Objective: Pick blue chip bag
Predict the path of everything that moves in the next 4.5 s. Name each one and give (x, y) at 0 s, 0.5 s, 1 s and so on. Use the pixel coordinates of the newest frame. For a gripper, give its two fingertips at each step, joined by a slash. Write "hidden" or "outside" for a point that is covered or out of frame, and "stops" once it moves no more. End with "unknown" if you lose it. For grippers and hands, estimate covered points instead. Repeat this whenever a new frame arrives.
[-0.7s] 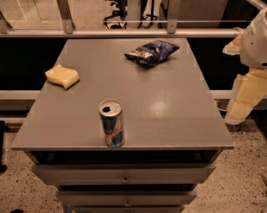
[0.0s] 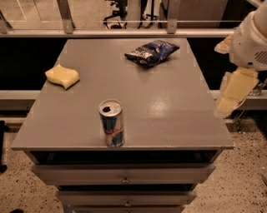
blue chip bag: (152, 53) (152, 53) (152, 53) (152, 53) (152, 53) (152, 53) (151, 52) (148, 50) (148, 47) (147, 43)
robot gripper with yellow fingers: (220, 115)/(216, 49) (201, 104)/(202, 47) (183, 93)/(187, 44) (168, 85)/(175, 43) (161, 82)/(169, 43) (153, 79)/(162, 44) (149, 72)/(157, 43) (148, 64)/(155, 45) (153, 57)/(156, 46) (156, 50)/(157, 44)

